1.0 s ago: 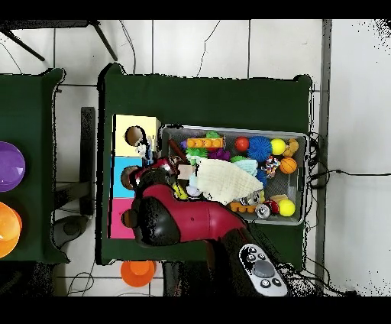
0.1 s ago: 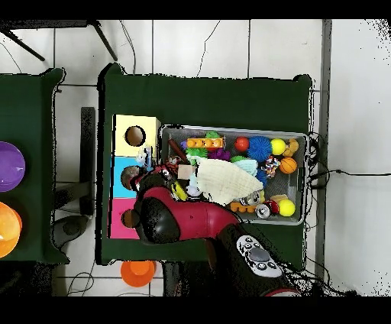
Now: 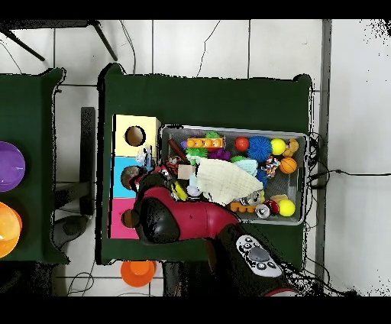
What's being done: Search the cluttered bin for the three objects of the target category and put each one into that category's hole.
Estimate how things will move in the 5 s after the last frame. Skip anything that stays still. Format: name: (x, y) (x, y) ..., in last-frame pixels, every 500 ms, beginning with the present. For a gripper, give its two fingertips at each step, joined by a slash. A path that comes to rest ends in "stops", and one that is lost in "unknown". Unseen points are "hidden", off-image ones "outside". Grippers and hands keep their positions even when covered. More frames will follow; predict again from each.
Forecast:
small white plush toy: (142, 158) (140, 155) (136, 155) (133, 163) (129, 169) (123, 172) (127, 177) (128, 178) hidden hidden hidden
gripper: (149, 163)/(153, 160) (147, 160)/(151, 158) (142, 163)/(146, 161) (139, 172)/(143, 169) (134, 176)/(138, 173) (129, 179)/(133, 176) (133, 189)/(137, 186) (137, 190)/(141, 187) (135, 192)/(146, 186) (135, 192)/(146, 186) (142, 184)/(154, 178)

